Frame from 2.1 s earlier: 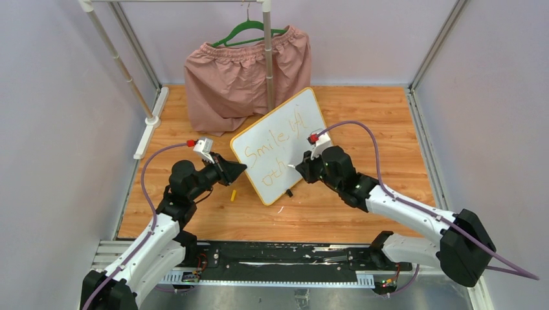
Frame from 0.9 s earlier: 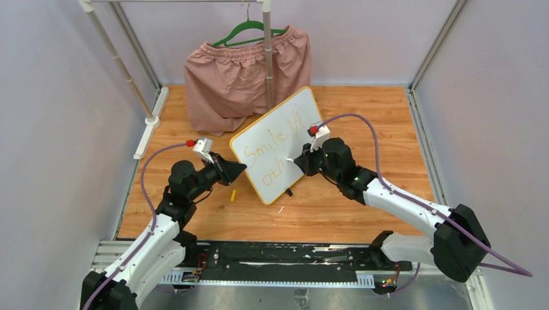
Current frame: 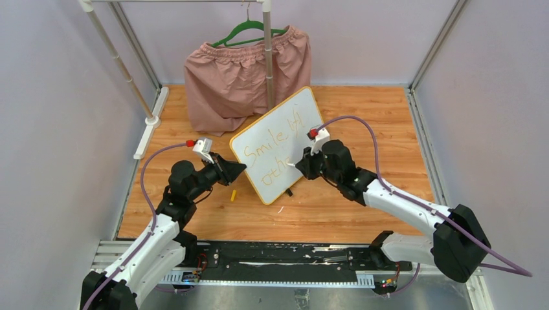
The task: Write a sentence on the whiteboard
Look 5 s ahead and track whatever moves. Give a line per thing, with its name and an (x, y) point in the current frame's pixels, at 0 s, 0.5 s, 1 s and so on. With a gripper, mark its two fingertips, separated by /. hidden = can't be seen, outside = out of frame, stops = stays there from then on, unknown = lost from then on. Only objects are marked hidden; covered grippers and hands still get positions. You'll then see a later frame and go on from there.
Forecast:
white marker pen: (302, 167) (310, 164) (309, 161) (308, 160) (308, 159) (309, 162) (309, 162) (310, 159) (312, 155) (314, 150) (315, 145)
robot's right gripper: (298, 164)/(299, 163) (305, 160)/(306, 160) (305, 158)/(306, 158) (303, 156)/(304, 156) (303, 154)/(304, 154) (304, 160)/(306, 159) (304, 160)/(306, 159) (304, 155)/(305, 155) (308, 151)/(309, 151) (312, 145)/(313, 145) (311, 141)/(312, 141)

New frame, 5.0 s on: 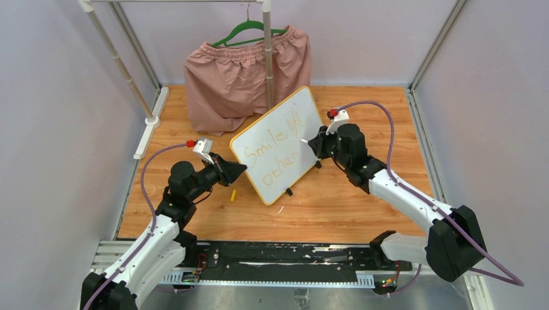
white marker pen: (315, 145) (313, 146) (313, 149) (315, 152) (315, 155) (314, 158) (312, 161) (317, 160) (324, 156) stops
robot's right gripper: (311, 141)/(312, 141) (308, 143)/(309, 143) (306, 145)/(307, 144) (308, 150)/(309, 149) (312, 151)/(313, 151) (312, 153)/(313, 153) (306, 159)/(307, 159) (307, 158)/(308, 157) (327, 157)/(328, 157) (319, 150)/(320, 150) (318, 152)/(320, 152)

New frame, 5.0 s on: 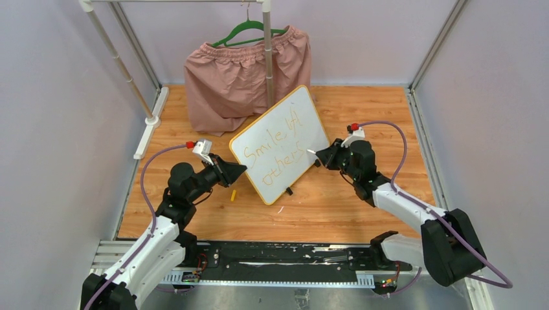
white marker pen: (323, 155) (322, 154) (322, 154) (322, 154) (325, 154) (332, 157) (334, 163) (337, 166) stops
robot's left gripper: (245, 165)/(246, 166) (245, 165)/(246, 166) (245, 165)/(246, 166) (245, 165)/(246, 166) (244, 165)/(246, 166) (235, 164)/(246, 166) (215, 177)/(230, 172) (214, 195)/(231, 192) (223, 191)/(238, 190) (227, 190)/(237, 189) (229, 190)/(234, 190)
robot's right gripper: (318, 152)/(319, 152) (317, 152)/(319, 152) (317, 152)/(318, 152) (317, 152)/(318, 152) (321, 152)/(323, 152) (329, 155)/(330, 155) (331, 160)/(332, 160) (334, 161)/(335, 161) stops

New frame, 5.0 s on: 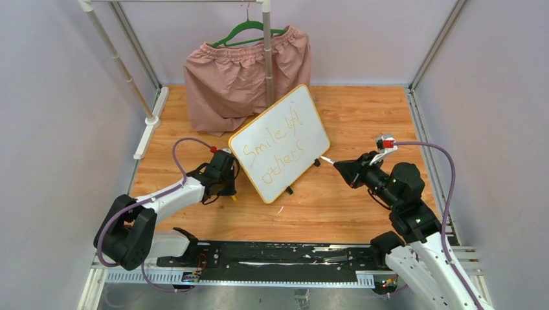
white marker pen: (338, 165) (338, 166) (338, 166) (339, 166) (338, 166) (331, 165) (300, 165) (272, 158) (261, 147) (258, 145) (257, 144)
yellow marker cap: (233, 196) (234, 197) (233, 199) (231, 200) (228, 202) (219, 198) (224, 158) (230, 124) stops
robot's left gripper: (229, 190)/(234, 190) (225, 194)/(235, 192) (225, 194)/(233, 191) (227, 197)/(233, 194) (226, 199)/(227, 198) (214, 196)/(216, 195) (223, 148)/(224, 148) (225, 115)/(225, 114) stops
robot's right gripper: (336, 162)/(337, 162) (336, 163)/(337, 162) (336, 163)/(337, 162) (336, 163)/(337, 162) (336, 164)/(337, 163) (331, 163)/(332, 162) (296, 162)/(297, 161) (265, 155)/(267, 153) (257, 144)/(258, 142) (254, 143)/(255, 142) (252, 143)/(254, 141)

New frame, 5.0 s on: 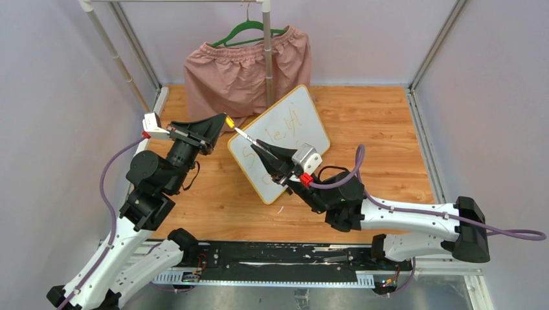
white marker pen: (256, 144) (255, 143) (254, 143) (254, 142) (253, 144) (253, 145) (252, 144) (251, 143) (250, 142) (246, 141) (242, 136)
robot's right gripper: (252, 143)/(254, 141) (250, 142)/(252, 140) (250, 142)/(252, 140) (250, 142)/(252, 140) (249, 144)/(251, 142) (249, 144)/(251, 142) (249, 143)/(250, 141) (249, 142)/(250, 141) (247, 142)/(249, 140) (240, 137)/(242, 135) (235, 132)/(236, 130)

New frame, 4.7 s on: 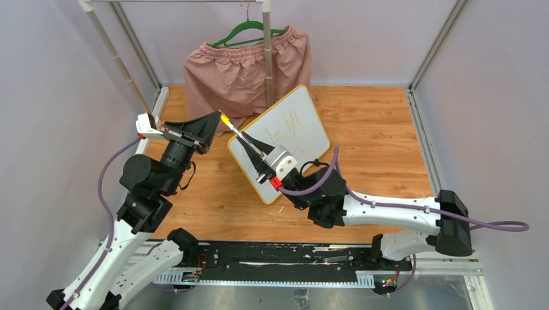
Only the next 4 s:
white marker pen: (244, 140) (241, 134) (239, 128) (259, 144) (293, 175) (324, 203) stops
yellow marker cap: (225, 119) (225, 113) (225, 108) (244, 129) (277, 168) (307, 204) stops
robot's left gripper: (222, 113)/(221, 112) (223, 107)/(223, 106) (228, 102)/(227, 101) (246, 136)/(245, 128) (188, 150)/(198, 143) (174, 165)/(198, 158) (178, 166)/(205, 160) (179, 168)/(207, 163) (181, 169)/(208, 163)
robot's right gripper: (237, 134)/(239, 132) (234, 130)/(235, 128) (233, 123)/(235, 121) (238, 143)/(239, 141) (305, 156)/(306, 154) (317, 201)/(318, 201) (319, 199)/(320, 199) (323, 197)/(340, 201) (344, 179)/(366, 184)

